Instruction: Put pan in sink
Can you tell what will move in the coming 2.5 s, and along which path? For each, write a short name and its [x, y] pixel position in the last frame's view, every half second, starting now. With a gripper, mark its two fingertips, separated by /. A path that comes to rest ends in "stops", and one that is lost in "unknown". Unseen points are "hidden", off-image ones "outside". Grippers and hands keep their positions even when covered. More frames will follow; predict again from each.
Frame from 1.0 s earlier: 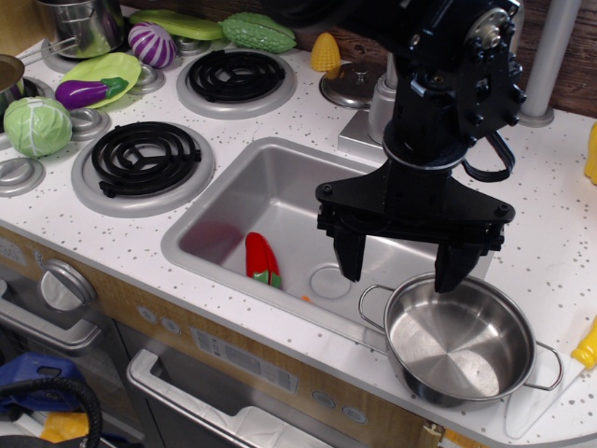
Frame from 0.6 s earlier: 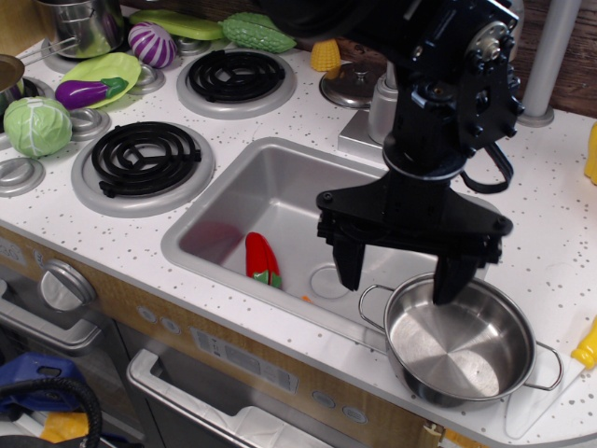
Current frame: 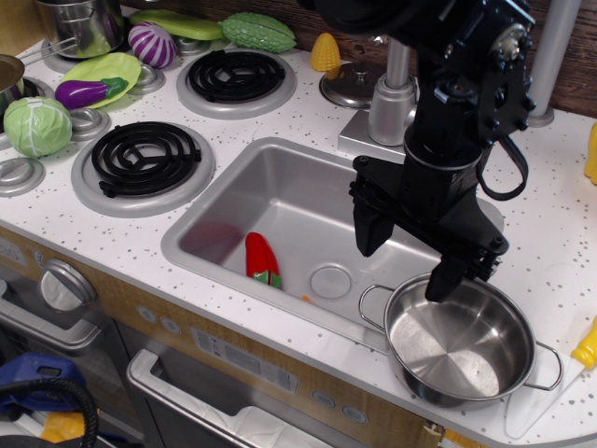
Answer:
two-handled steel pan: [460, 340] [460, 340] [460, 340] [420, 305] [380, 270] [348, 243]
white toy knife with yellow handle: [556, 381] [556, 381] [556, 381] [561, 383] [565, 385] [569, 386]
black robot gripper: [367, 255]/[434, 300] [389, 264]/[448, 310] [408, 277]/[452, 315] [376, 253]/[409, 278] [344, 228]/[366, 241] [318, 208]/[331, 211]

